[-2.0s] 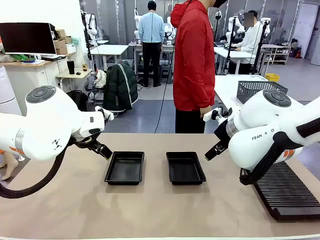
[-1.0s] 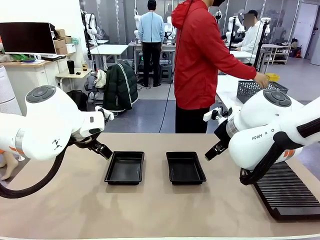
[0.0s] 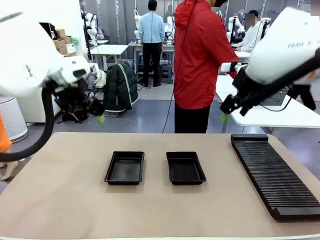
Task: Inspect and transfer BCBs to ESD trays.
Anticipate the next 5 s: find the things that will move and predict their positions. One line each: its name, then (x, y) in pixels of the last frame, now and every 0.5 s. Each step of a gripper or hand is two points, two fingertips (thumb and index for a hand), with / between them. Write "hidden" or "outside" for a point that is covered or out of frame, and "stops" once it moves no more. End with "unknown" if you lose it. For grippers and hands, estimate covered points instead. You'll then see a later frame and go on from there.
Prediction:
green circuit board: hidden hidden (255, 52) (252, 53) (250, 56) (251, 58) (251, 58) (251, 58) (253, 59) (252, 58) (249, 57)
hand on the left: (255, 89)/(259, 92) (265, 62)/(268, 65) (258, 47)/(260, 50) (254, 48)/(256, 51) (244, 54)/(247, 56) (237, 63)/(238, 66) (244, 58)/(246, 60) (250, 56)/(253, 59) stops
hand on the right: outside outside (243, 45)/(247, 44) (243, 47)/(249, 47) (246, 52)/(254, 49) (245, 57)/(255, 53) (246, 54)/(255, 52) (246, 54)/(250, 55) (245, 56)/(250, 56) (244, 55)/(249, 56) (242, 54)/(247, 55)
robot's left gripper: (102, 123)/(82, 119) (99, 95)/(77, 100) (93, 81)/(71, 91) (85, 66)/(62, 80) (79, 66)/(57, 81) (77, 66)/(55, 80) (77, 64)/(55, 78) (71, 58)/(47, 71) (66, 58)/(41, 70) stops
robot's right gripper: (241, 115)/(222, 120) (259, 99)/(240, 95) (275, 90)/(255, 79) (285, 89)/(265, 75) (289, 83)/(271, 66) (289, 82)/(271, 65) (292, 76)/(274, 59) (298, 70)/(280, 52) (303, 63)/(286, 46) (310, 62)/(291, 46) (311, 61)/(291, 45)

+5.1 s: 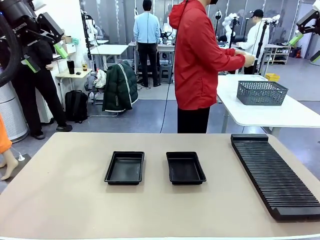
green circuit board: (249, 56) (247, 56) (247, 56) (249, 58) (249, 60) (249, 60) (249, 59) (247, 59) (233, 66) (232, 76) (250, 89)
hand on the left: (253, 56)/(255, 59) (252, 57)/(255, 59) (251, 57)/(254, 60) (252, 57)/(255, 60) (253, 59)/(256, 58) (253, 61)/(256, 60) (253, 60)/(256, 59) (248, 58)/(251, 57) (233, 65)/(235, 67) (211, 81)/(213, 85) (181, 110)/(182, 114)
hand on the right: (242, 54)/(247, 55) (240, 53)/(246, 54) (237, 54)/(242, 54) (233, 55)/(238, 55) (230, 58)/(235, 60) (229, 58)/(234, 60) (229, 58)/(233, 59) (228, 58)/(232, 60) (225, 62)/(228, 65) (232, 69)/(235, 73) (254, 82)/(257, 84)
robot's left gripper: (65, 58)/(40, 70) (68, 52)/(42, 64) stops

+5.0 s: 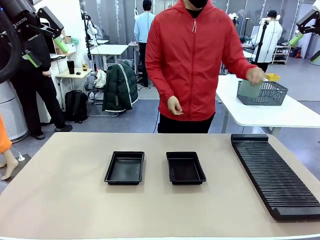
green circuit board: (250, 89) (268, 136) (273, 162) (273, 165) stops
hand on the left: (181, 110)/(182, 114) (171, 119)/(169, 122) (168, 122)/(165, 125) (164, 123)/(161, 126) (157, 125)/(155, 128) (158, 127)/(155, 130) (171, 125)/(169, 129) (195, 115)/(193, 118) (231, 89)/(232, 93) (258, 83)/(262, 84) (259, 90)/(263, 92)
hand on the right: (254, 82)/(257, 84) (269, 127)/(273, 132) (273, 152)/(277, 157) (262, 137)/(265, 141) (242, 106)/(247, 110) (222, 103)/(225, 107) (214, 100)/(216, 103) (204, 101)/(206, 104) outside outside outside
robot's right gripper: (311, 61)/(291, 45) (311, 61)/(291, 45) (311, 61)/(291, 45) (311, 61)/(291, 45) (311, 61)/(291, 45) (311, 61)/(291, 45) (310, 61)/(291, 46) (307, 70)/(291, 60) (300, 90)/(291, 90) (292, 114)/(290, 122) (286, 133)/(290, 146)

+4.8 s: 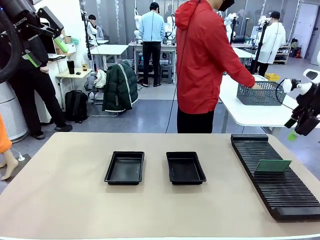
green circuit board: hidden hidden (267, 73) (258, 58) (254, 55) (252, 60) (250, 63) (248, 62) (248, 61) (246, 61) (244, 61)
hand on the left: (259, 89)/(263, 91) (259, 91)/(263, 92) (270, 71)/(271, 75) (261, 55)/(263, 59) (257, 50)/(260, 53) (249, 57)/(251, 60) (241, 63)/(243, 66) (238, 64)/(240, 67) (239, 63)/(241, 66) (242, 61)/(244, 64) (245, 59)/(248, 62)
hand on the right: outside outside outside (247, 49)/(254, 47) (249, 49)/(257, 47) (247, 55)/(257, 52) (244, 60)/(256, 55) (242, 61)/(254, 54) (242, 62)/(253, 53) (241, 59)/(249, 54) (240, 57)/(246, 56)
robot's right gripper: (287, 126)/(289, 137) (286, 140)/(293, 155) (283, 149)/(291, 166) (276, 152)/(285, 170) (273, 158)/(282, 175) (273, 158)/(281, 176) (273, 158)/(281, 176) (272, 160)/(279, 174) (271, 161)/(276, 171) (271, 162)/(274, 168) (272, 164)/(273, 166)

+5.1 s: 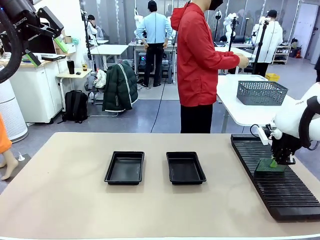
green circuit board: (273, 165) (273, 164) (275, 156) (287, 127) (293, 111) (299, 98) (303, 88) (303, 88) (298, 91) (273, 107) (248, 123)
hand on the left: (246, 58)/(249, 61) (247, 58)/(249, 61) (246, 58)/(249, 61) (244, 59)/(247, 64) (245, 59)/(248, 62) (246, 59)/(249, 60) (246, 59)/(250, 58) (246, 59)/(249, 58) (245, 58)/(248, 57) (242, 58)/(245, 59) (239, 58)/(242, 61)
hand on the right: (240, 56)/(245, 56) (240, 56)/(245, 56) (240, 56)/(245, 56) (240, 57)/(244, 56) (236, 57)/(240, 57) (231, 58)/(235, 58) (227, 58)/(231, 59) (227, 58)/(231, 58) (229, 57)/(233, 58) stops
robot's right gripper: (272, 164)/(273, 166) (273, 164)/(273, 165) (276, 154)/(276, 155) (286, 127)/(286, 128) (303, 95)/(303, 96) (306, 86)/(306, 87) (305, 87)/(306, 87) (305, 87)/(306, 87) (302, 88)/(302, 88) (278, 101)/(278, 102) (248, 122)/(248, 122)

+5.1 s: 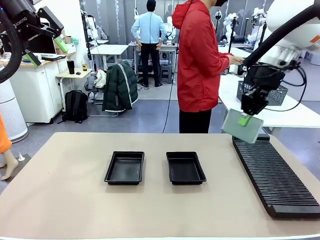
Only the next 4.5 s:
green circuit board: (242, 126) (206, 139) (179, 144) (151, 149) (132, 154) (122, 163) (120, 166) (119, 167) (120, 168) (122, 167)
hand on the left: (238, 58)/(242, 61) (217, 100)/(214, 104) (206, 105)/(203, 109) (195, 109)/(193, 114) (193, 113)/(190, 117) (205, 113)/(202, 118) (239, 91)/(242, 95) (253, 89)/(257, 92) (253, 89)/(257, 92) (249, 60)/(252, 63)
hand on the right: (230, 56)/(234, 56) (251, 82)/(255, 85) outside outside outside outside outside outside outside (238, 50)/(243, 51)
robot's right gripper: (242, 125)/(241, 125) (205, 137)/(205, 137) (179, 142)/(178, 142) (152, 147)/(152, 146) (131, 152)/(131, 152) (124, 160)/(123, 159) (122, 164)/(121, 163) (122, 165)/(121, 164) (123, 166)/(121, 164) (129, 166)/(119, 159)

